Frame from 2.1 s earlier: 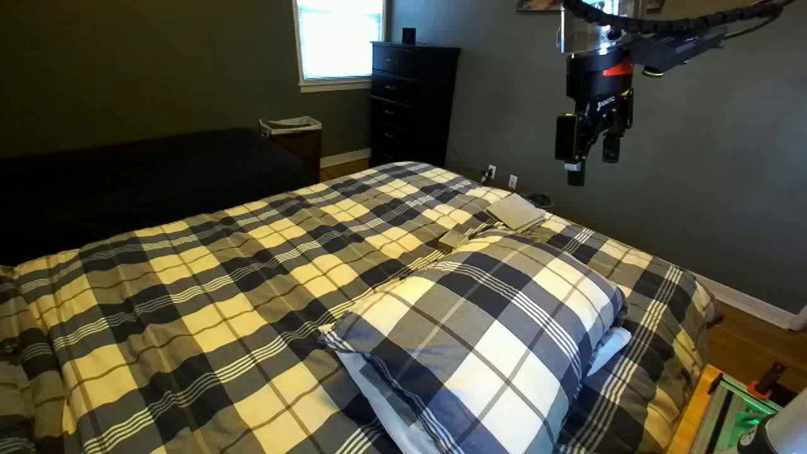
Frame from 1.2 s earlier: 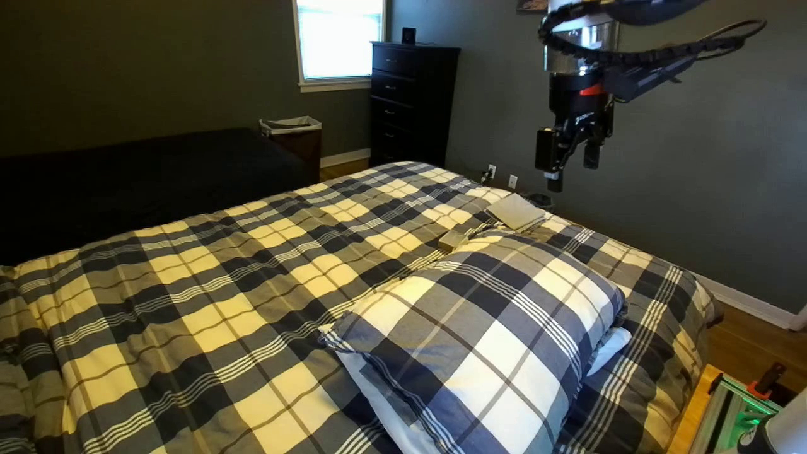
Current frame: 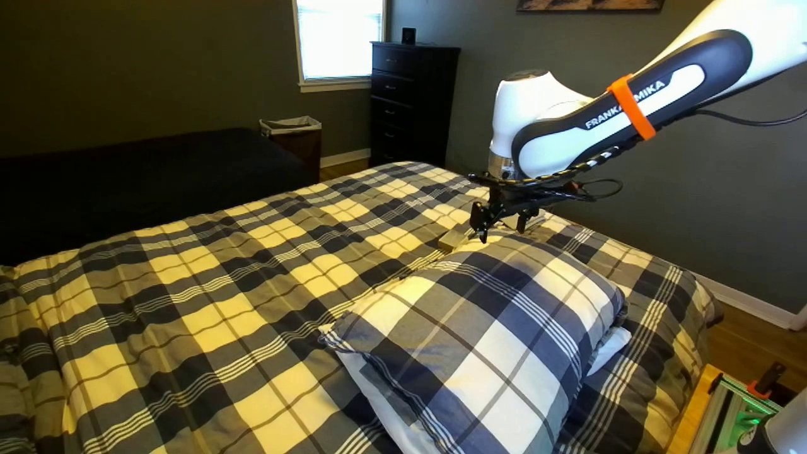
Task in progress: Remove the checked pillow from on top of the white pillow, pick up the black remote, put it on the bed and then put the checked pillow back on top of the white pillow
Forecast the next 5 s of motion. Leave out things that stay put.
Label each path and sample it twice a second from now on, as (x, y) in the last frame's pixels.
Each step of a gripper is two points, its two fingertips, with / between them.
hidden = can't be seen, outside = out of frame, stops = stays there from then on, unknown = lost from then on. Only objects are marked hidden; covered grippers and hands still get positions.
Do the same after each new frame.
checked pillow: (482, 338) (482, 338) (482, 339) (482, 340) (483, 340) (484, 337) (494, 322) (503, 289) (507, 284) (511, 276) (530, 252)
gripper: (519, 231)/(485, 240) (508, 243)/(475, 250) (496, 263)/(463, 268) (482, 276)/(465, 279) (474, 277)/(473, 277) (486, 258)/(484, 258) (509, 229)/(508, 229) (546, 197)/(545, 197) (549, 199)/(548, 199) (555, 196)/(554, 196) (578, 179)/(577, 179)

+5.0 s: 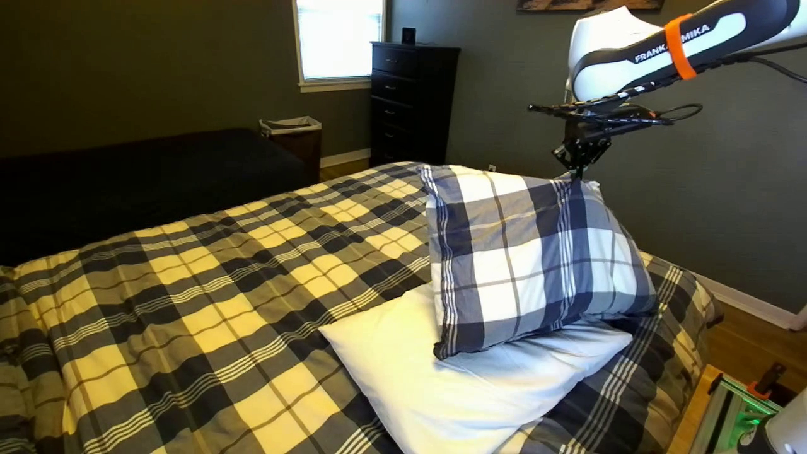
checked pillow: (530, 252) (551, 239) (577, 236) (599, 230) (593, 214) (601, 204) (588, 219) (569, 242) (564, 247) stops
gripper: (578, 179)/(577, 179) (591, 152)/(590, 152) (604, 143)/(603, 143) (620, 142)/(619, 142) (632, 136)/(631, 136) (633, 134)/(632, 134) (637, 138)/(636, 138) (645, 138)/(635, 141) (650, 142)/(619, 147) (639, 167)/(601, 171) (619, 205)/(580, 206)

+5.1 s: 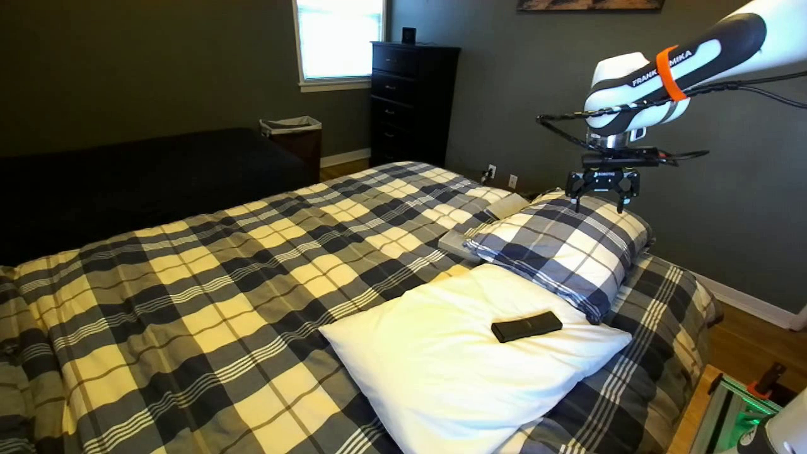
black remote: (526, 327) (526, 327) (526, 327) (526, 327) (526, 327) (526, 327) (526, 327) (526, 327) (524, 327) (525, 324) (539, 316)
gripper: (618, 211)/(579, 212) (617, 233)/(577, 234) (614, 247)/(574, 246) (609, 283)/(569, 279) (591, 305)/(552, 292) (570, 319)/(533, 305) (554, 328)/(519, 316) (547, 333)/(513, 320) (540, 337)/(512, 325) (535, 331)/(516, 323) (546, 324)/(527, 318)

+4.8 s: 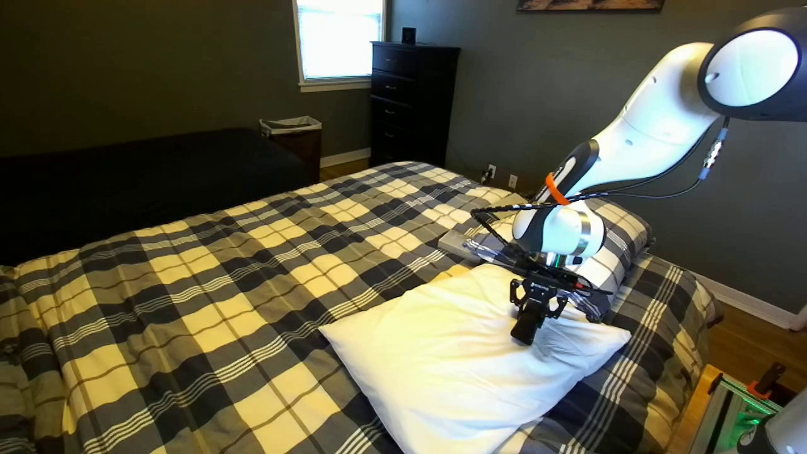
black remote: (530, 320) (552, 310) (588, 303) (625, 296) (629, 302) (631, 309) (622, 313) stops
gripper: (540, 327)/(521, 320) (563, 315)/(543, 311) (601, 303)/(579, 301) (640, 298)/(617, 296) (654, 296)/(632, 293) (654, 303)/(633, 300) (638, 309)/(618, 306) (637, 311)/(612, 307) (642, 297)/(607, 291) (643, 264)/(606, 261) (611, 233)/(578, 229)

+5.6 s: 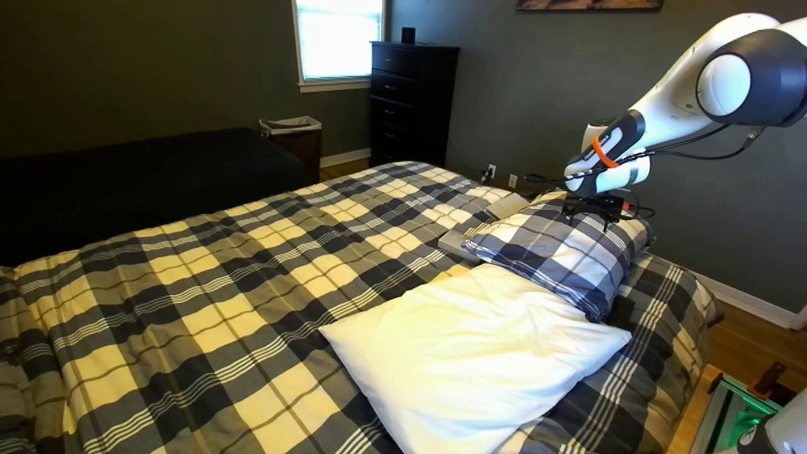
checked pillow: (564, 247) (564, 247) (564, 247) (564, 249) (565, 251) (566, 248) (566, 242) (567, 233) (567, 224) (564, 218) (562, 226)
gripper: (604, 230)/(573, 225) (601, 225)/(571, 219) (590, 220)/(564, 212) (576, 229)/(552, 221) (568, 231)/(558, 228) (568, 223)/(565, 222) (576, 206)/(573, 205) (587, 194)/(584, 193) (590, 178)/(587, 177) (587, 171)/(585, 170) (586, 179)/(583, 178)

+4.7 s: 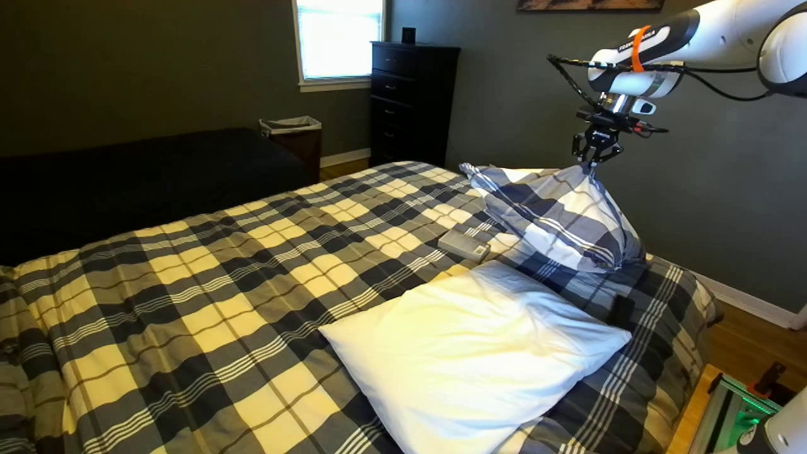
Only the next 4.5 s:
checked pillow: (562, 216) (561, 231) (559, 242) (543, 254) (534, 274) (549, 300) (561, 302) (543, 312) (512, 332) (498, 340)
gripper: (587, 173)/(585, 172) (584, 182)/(581, 181) (583, 186)/(579, 185) (572, 190)/(568, 189) (563, 200)/(559, 200) (572, 214)/(568, 215) (580, 207)/(575, 207) (576, 200)/(572, 200) (579, 189)/(554, 192) (608, 154)/(560, 163)

